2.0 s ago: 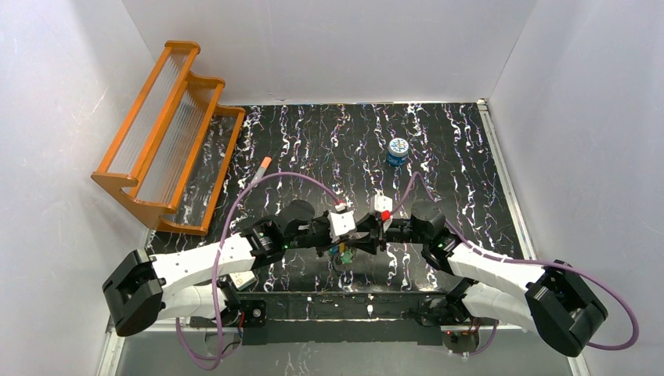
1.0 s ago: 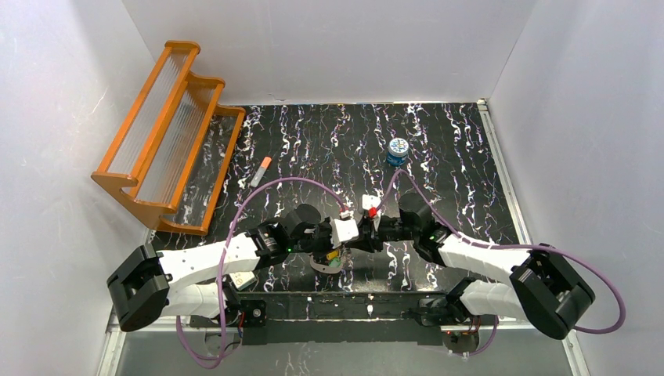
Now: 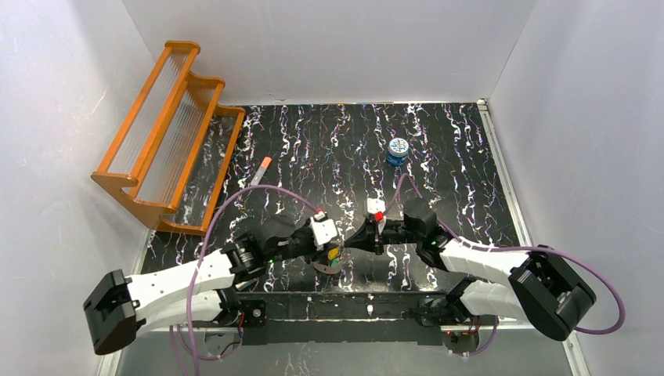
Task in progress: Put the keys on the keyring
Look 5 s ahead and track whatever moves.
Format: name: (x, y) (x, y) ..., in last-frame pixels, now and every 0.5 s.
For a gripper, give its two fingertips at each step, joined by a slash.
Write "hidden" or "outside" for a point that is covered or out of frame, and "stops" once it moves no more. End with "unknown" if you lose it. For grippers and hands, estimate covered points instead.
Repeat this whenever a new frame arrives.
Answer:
metal keyring with colored keys: (329, 260) (340, 257) (338, 257) (340, 256) (337, 257) (337, 256) (337, 254) (339, 252) stops
robot's right gripper: (343, 243)/(343, 243) (340, 239)/(340, 239) (340, 240)/(340, 240) (340, 239)/(340, 239) (340, 238)/(340, 238) (340, 238)/(340, 238) (342, 240)/(341, 232) (343, 235)/(344, 225) (342, 234)/(342, 234) stops

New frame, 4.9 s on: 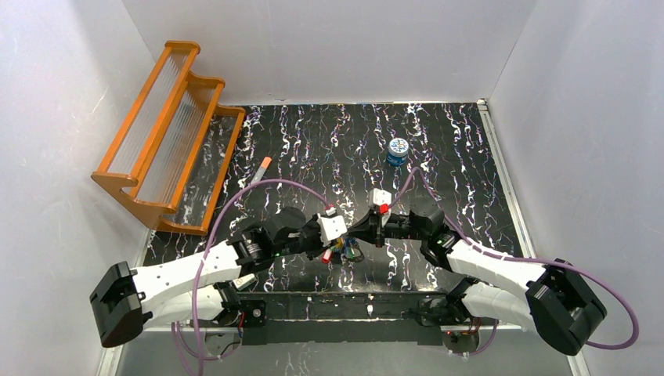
robot's right gripper: (344, 232)/(344, 232) (343, 232)/(343, 232) (342, 232)/(342, 232) (342, 233)/(342, 233) (341, 234)/(341, 234) (341, 234)/(341, 234) (337, 230)/(337, 230) (337, 231)/(337, 231) (337, 231)/(337, 231) (338, 228)/(340, 212) (340, 234)/(340, 223)

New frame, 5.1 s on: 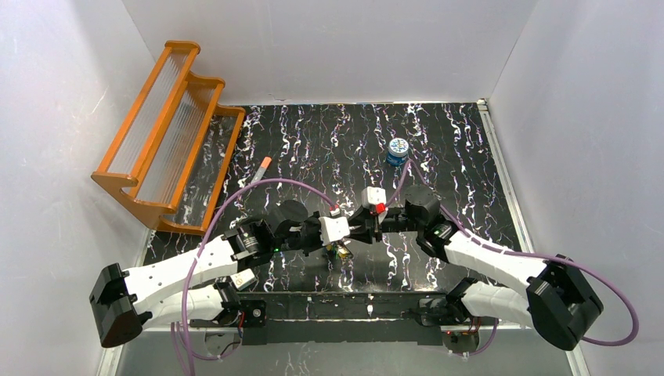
robot's left gripper: (333, 234)/(333, 236) (336, 235)/(336, 236) (336, 236)/(336, 238) (328, 219)/(335, 231) (333, 228)/(339, 239) (338, 233)/(341, 240) (342, 238)/(343, 239) (338, 238)/(340, 243) (336, 234)/(338, 240) (341, 240)/(342, 242) (331, 226)/(335, 237)

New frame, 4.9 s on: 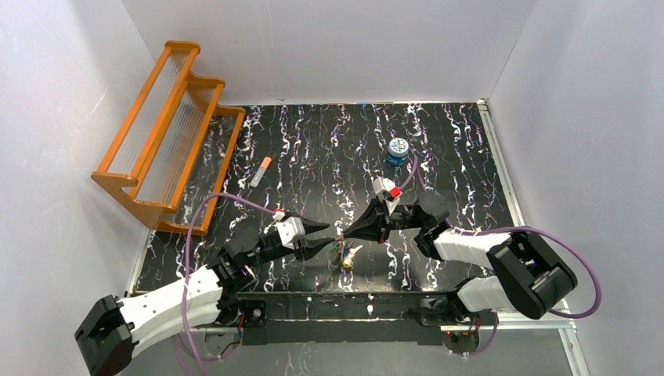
metal keyring with colored keys: (345, 254) (340, 253) (343, 253) (342, 251) (336, 247) (333, 246) (333, 246) (334, 246) (338, 242) (344, 240) (336, 235)
robot's left gripper: (331, 226)/(335, 237) (340, 236)/(342, 241) (342, 237)/(343, 238) (343, 232)/(344, 236) (342, 231)/(342, 232) (340, 230)/(341, 231) (341, 232)/(342, 233) (340, 229)/(341, 233) (330, 227)/(334, 237) (333, 228)/(338, 237) (332, 218)/(342, 238)
robot's right gripper: (343, 233)/(343, 233) (342, 231)/(342, 231) (341, 232)/(341, 232) (341, 231)/(341, 231) (342, 230)/(341, 223) (343, 230)/(342, 221) (341, 234)/(341, 228) (339, 232)/(339, 232) (335, 225)/(335, 225) (335, 221)/(335, 221) (339, 216)/(339, 216)

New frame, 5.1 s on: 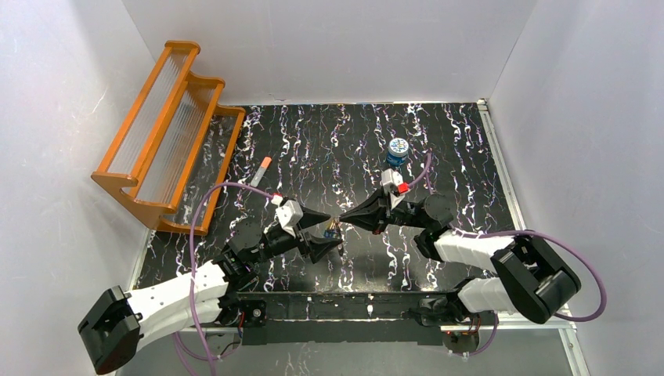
metal keyring with colored keys: (334, 234) (347, 227) (359, 222) (354, 205) (341, 201) (325, 203) stops
robot's left gripper: (331, 217)/(342, 238) (327, 210)/(343, 231) (300, 185)/(319, 189) (283, 184)/(306, 180) (277, 194)/(303, 190) (274, 197)/(301, 193) (253, 198)/(283, 193) (228, 207)/(259, 201) (222, 203)/(252, 199) (226, 195)/(255, 192) (227, 194)/(256, 192)
robot's right gripper: (339, 216)/(339, 216) (350, 204)/(350, 204) (363, 198)/(363, 198) (357, 177)/(357, 177) (346, 173)/(354, 161) (358, 171)/(373, 155) (391, 190)/(411, 183) (414, 192)/(440, 190) (424, 192)/(451, 191) (424, 184)/(450, 184) (424, 185)/(450, 185)

